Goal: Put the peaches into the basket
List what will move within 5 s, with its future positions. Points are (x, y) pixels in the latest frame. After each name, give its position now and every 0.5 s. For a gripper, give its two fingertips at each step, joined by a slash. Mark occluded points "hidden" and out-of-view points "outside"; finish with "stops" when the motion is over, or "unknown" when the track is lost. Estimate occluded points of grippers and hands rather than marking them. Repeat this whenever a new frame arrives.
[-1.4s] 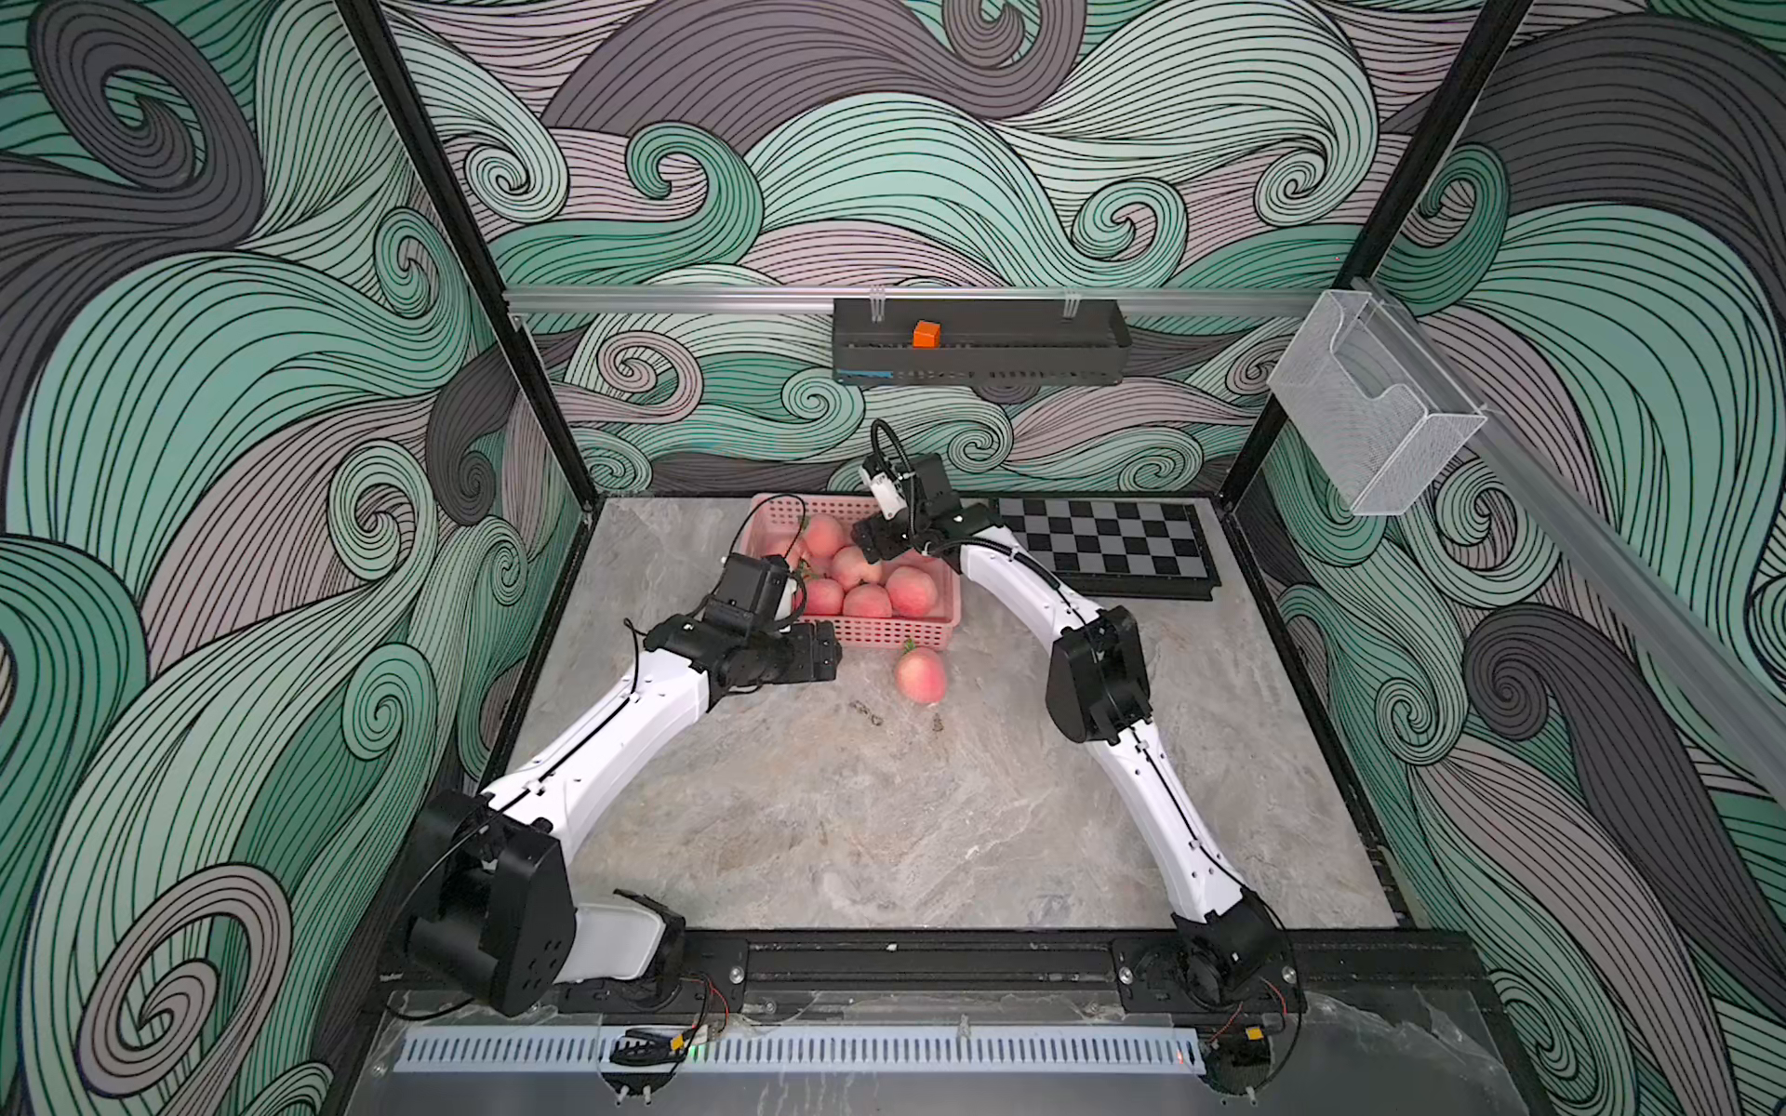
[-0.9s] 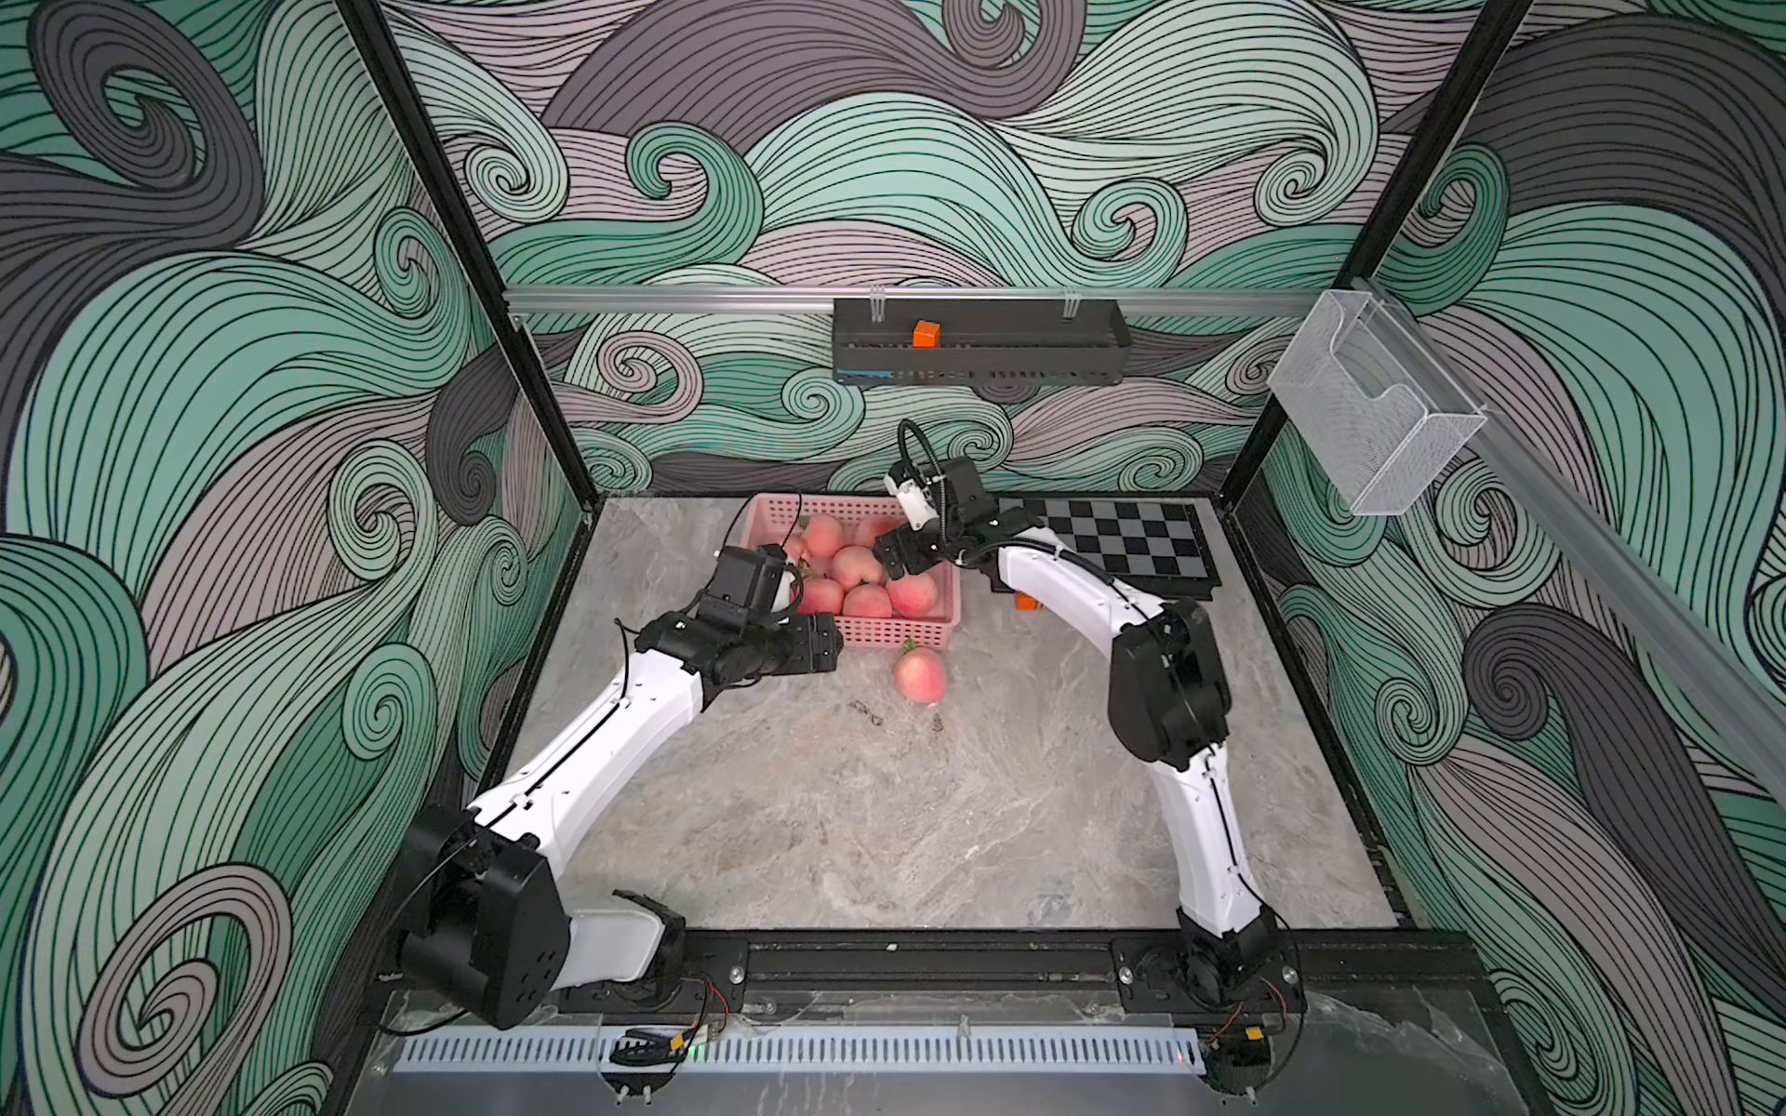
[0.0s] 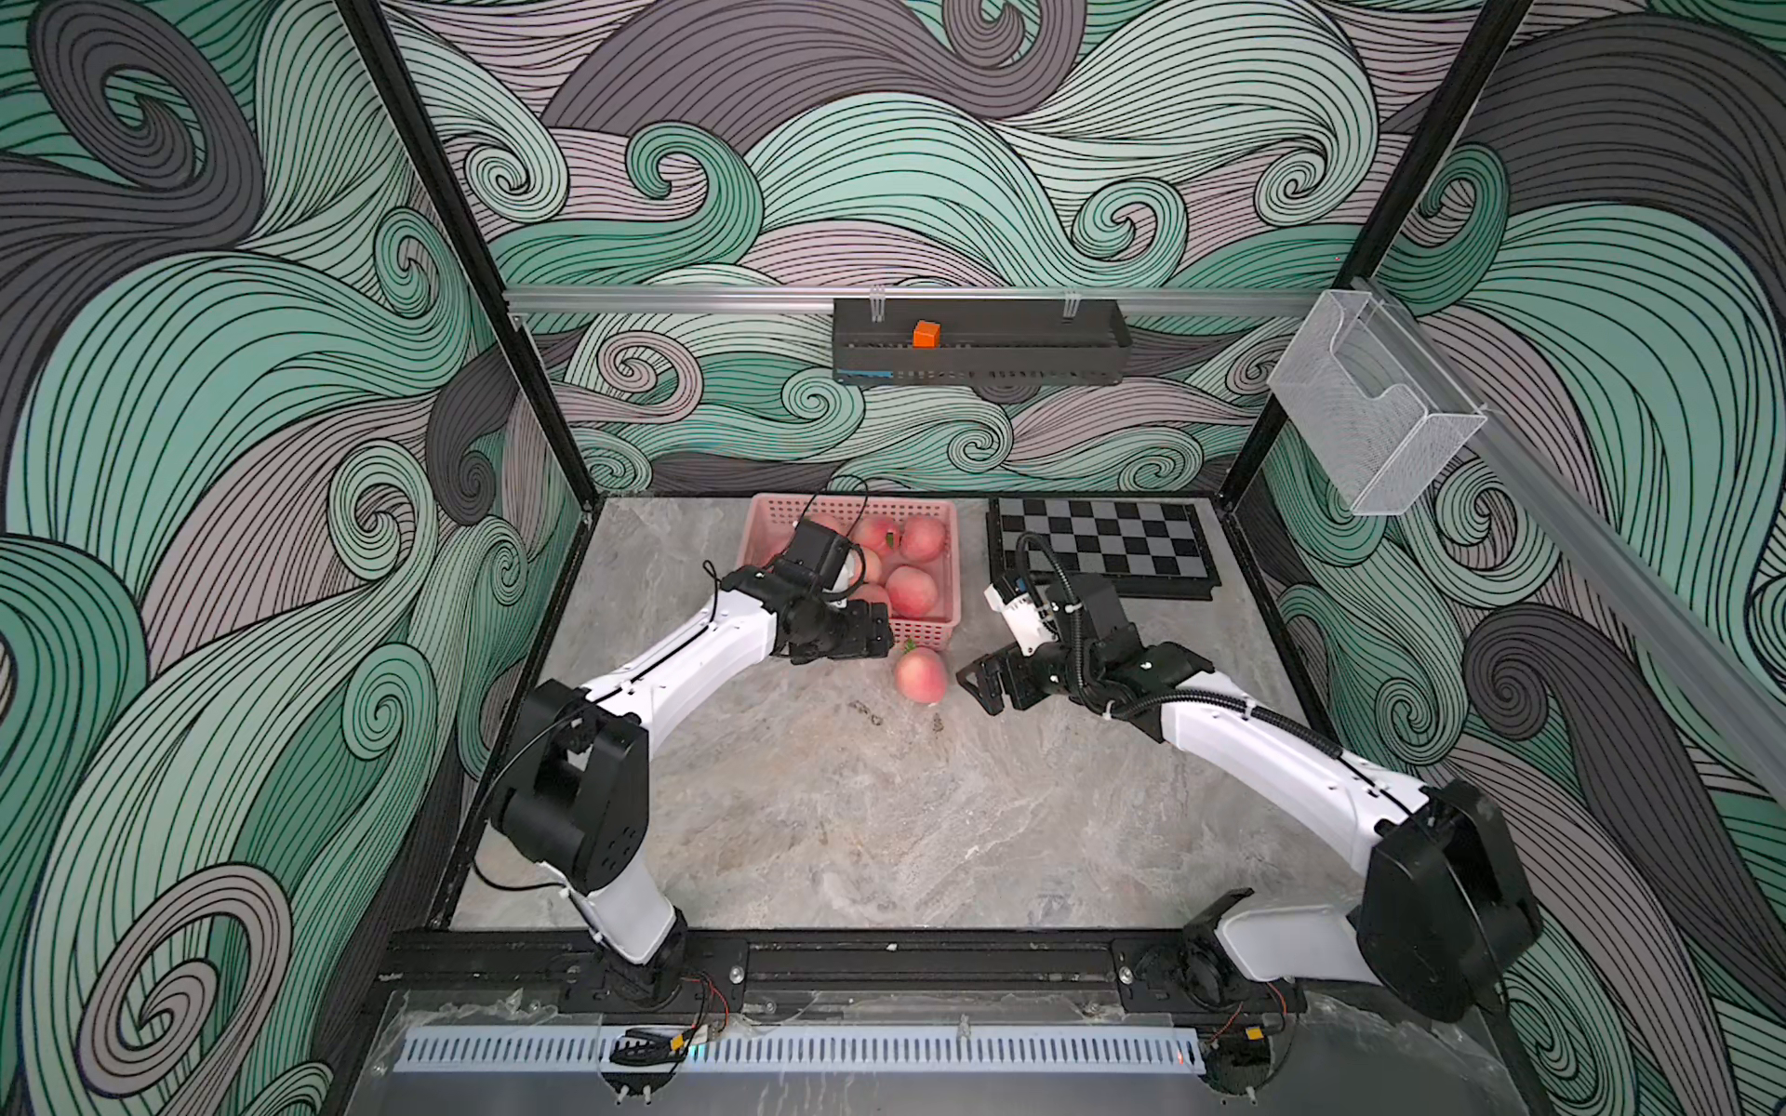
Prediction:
pink peach: (921, 672) (921, 672) (918, 661) (915, 650) (912, 642) hidden hidden hidden hidden hidden (896, 541)
left gripper: (890, 650)/(887, 617) (918, 675)/(932, 647) (917, 668)/(934, 640) (916, 661)/(936, 633) (911, 636)/(932, 608) (899, 557)/(910, 530) (912, 556)/(924, 528) (910, 559)/(925, 531) (912, 564)/(929, 536) (890, 584)/(905, 554) (834, 628)/(837, 591)
right gripper: (957, 675)/(988, 714) (971, 709)/(1005, 748) (979, 705)/(1013, 745) (987, 701)/(1021, 742) (993, 696)/(1026, 738) (991, 692)/(1024, 734) (991, 692)/(1024, 734) (991, 691)/(1025, 733) (994, 686)/(1028, 730) (1015, 675)/(1044, 721) (1061, 653)/(1080, 703)

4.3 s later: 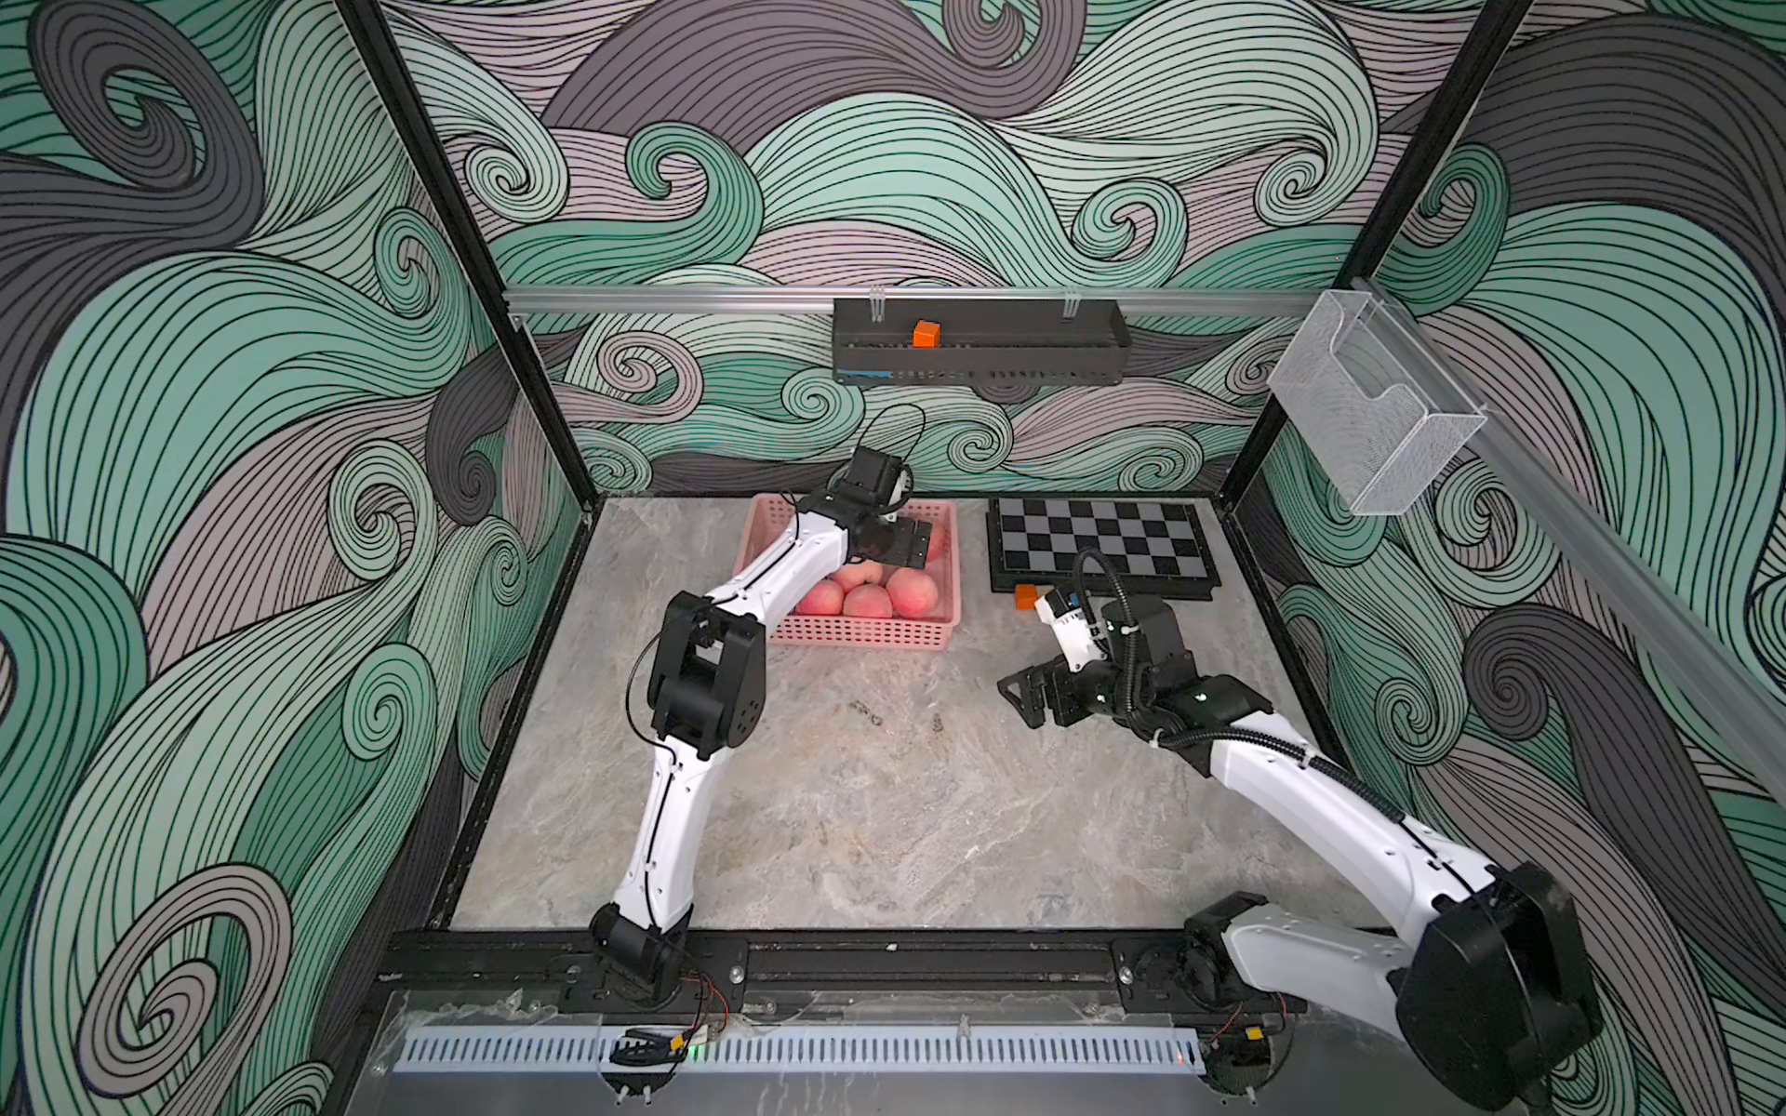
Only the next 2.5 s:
left gripper: (912, 566)/(932, 538) (857, 610)/(864, 576) (787, 665)/(790, 628) (748, 688)/(749, 653) (734, 687)/(731, 653) (723, 686)/(717, 653)
right gripper: (996, 684)/(1030, 728) (1042, 662)/(1066, 710) (1069, 653)/(1087, 701) stops

